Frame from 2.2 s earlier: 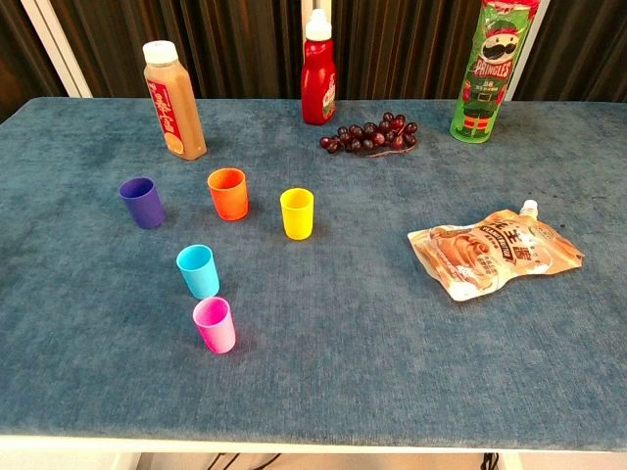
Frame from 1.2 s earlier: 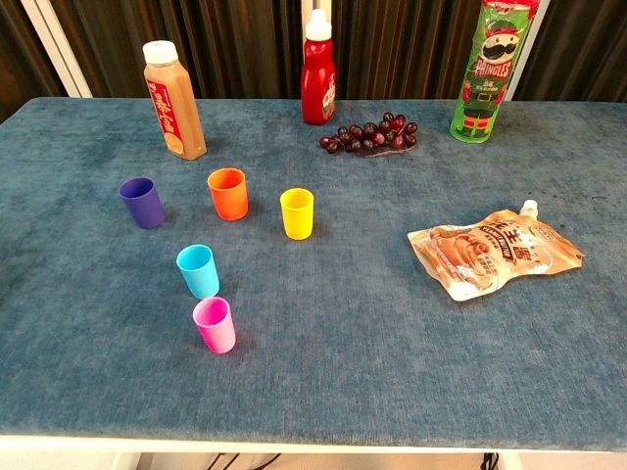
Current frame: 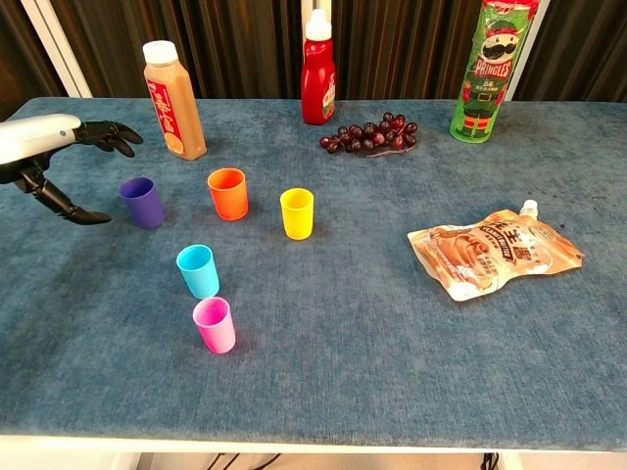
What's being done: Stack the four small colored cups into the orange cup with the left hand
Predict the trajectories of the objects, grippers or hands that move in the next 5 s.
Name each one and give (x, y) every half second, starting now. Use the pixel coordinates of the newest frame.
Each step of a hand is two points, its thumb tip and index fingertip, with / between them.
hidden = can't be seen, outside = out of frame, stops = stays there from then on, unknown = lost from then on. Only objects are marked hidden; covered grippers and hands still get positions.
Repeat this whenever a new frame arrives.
purple cup: (142, 203) (142, 203) (142, 196) (169, 160) (199, 145) (218, 175) (227, 192) hidden hidden (227, 192) (227, 192)
yellow cup: (297, 213) (297, 213) (297, 213) (297, 213) (297, 213) (297, 213) (297, 213) (297, 213) (294, 213) (279, 193) (259, 161)
left robot hand: (108, 218)/(140, 141) (123, 215)/(145, 171) (130, 205)/(141, 171) (158, 168)/(166, 133) (189, 155)/(195, 119) (208, 172)/(218, 124) (234, 180)/(262, 109) (268, 212)/(303, 153) (286, 228)/(310, 191) (277, 202)/(292, 171) (259, 169)/(270, 136)

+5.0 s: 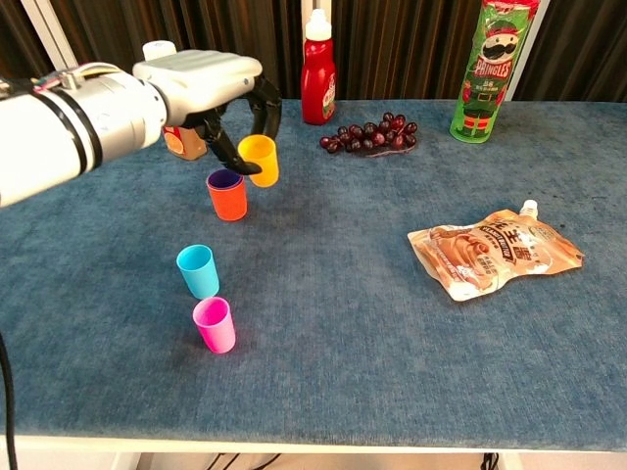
yellow cup: (259, 161) (221, 157) (228, 198) stops
light blue cup: (199, 271) (199, 271) (199, 271) (199, 271) (199, 271) (199, 271) (198, 272) (197, 264) (190, 212) (194, 156) (216, 166)
left robot hand: (259, 169)/(270, 136) (220, 160)/(233, 126) (225, 177)/(259, 126) (196, 183)/(232, 128) (130, 264)/(173, 202) (179, 296)/(223, 232) (185, 290)/(214, 245) (189, 280)/(206, 243) (183, 229)/(196, 190) (189, 170)/(198, 132) (211, 178)/(221, 143)

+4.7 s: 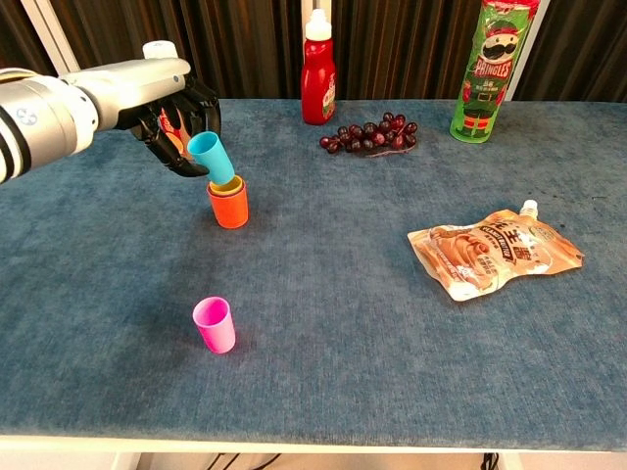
light blue cup: (212, 158) (219, 171) (226, 191) (227, 197) stops
pink cup: (215, 324) (215, 324) (215, 324) (215, 324) (215, 324) (215, 324) (217, 325) (218, 278) (212, 178) (223, 166) (221, 160)
left robot hand: (207, 171)/(215, 134) (214, 183)/(225, 149) (188, 211)/(223, 153) (122, 315)/(183, 233) (175, 354)/(226, 279) (196, 353)/(230, 299) (215, 344)/(232, 306) (221, 293)/(230, 256) (217, 186)/(219, 155) (229, 172)/(228, 144) (227, 165)/(225, 138)

